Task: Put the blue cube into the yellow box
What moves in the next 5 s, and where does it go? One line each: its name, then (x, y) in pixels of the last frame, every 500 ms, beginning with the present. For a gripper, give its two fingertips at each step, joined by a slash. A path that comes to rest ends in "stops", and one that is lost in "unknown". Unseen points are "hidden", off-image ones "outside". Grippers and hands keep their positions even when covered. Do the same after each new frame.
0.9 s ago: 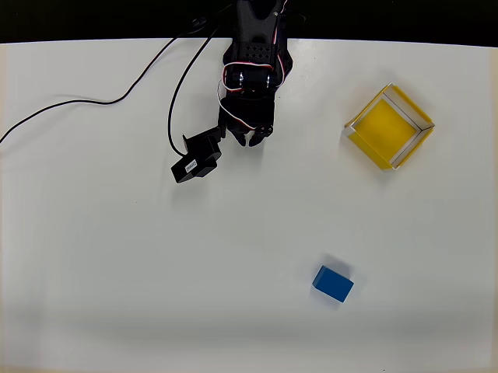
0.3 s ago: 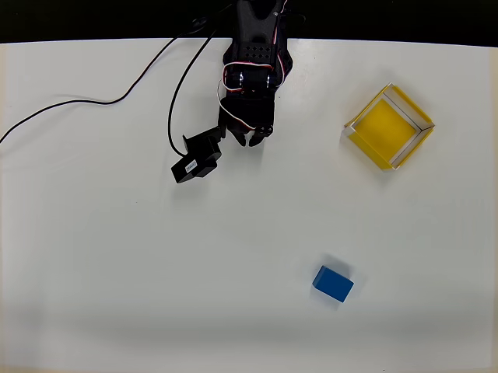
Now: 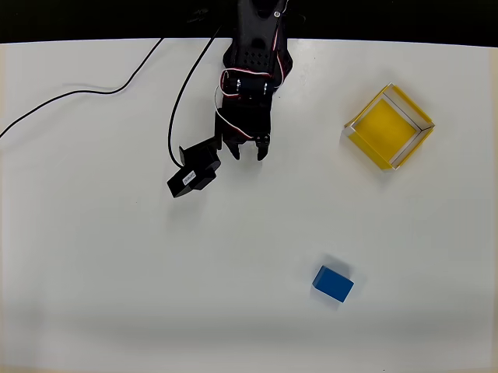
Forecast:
blue cube: (333, 284) (333, 284) (333, 284) (333, 284) (333, 284) (333, 285) (331, 289) (331, 290) (336, 289) (362, 272) (392, 205)
gripper: (239, 158)/(253, 159) (238, 229)/(271, 230) (257, 273)/(309, 270) (290, 304)/(343, 291) (310, 303)/(355, 282) (315, 300)/(357, 279) (315, 303)/(341, 291) (320, 301)/(338, 292) (320, 300)/(338, 291) (355, 296)/(376, 287) (402, 227)/(422, 215)

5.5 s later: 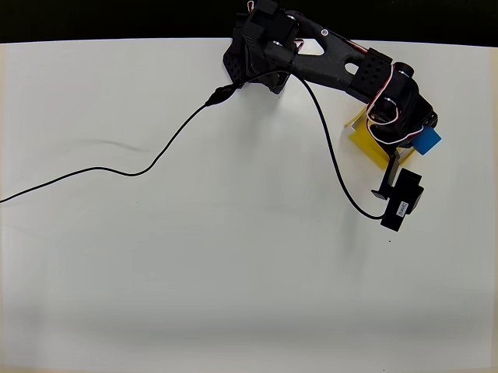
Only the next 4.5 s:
blue cube: (423, 138) (406, 129) (394, 129) hidden hidden (386, 114) stops
gripper: (412, 144)/(429, 130) (394, 135)/(411, 121) (383, 136)/(399, 123) (388, 143)/(415, 119) (400, 156)/(406, 150) (296, 197)/(296, 197) (257, 171)/(257, 171) (247, 147)/(247, 147) stops

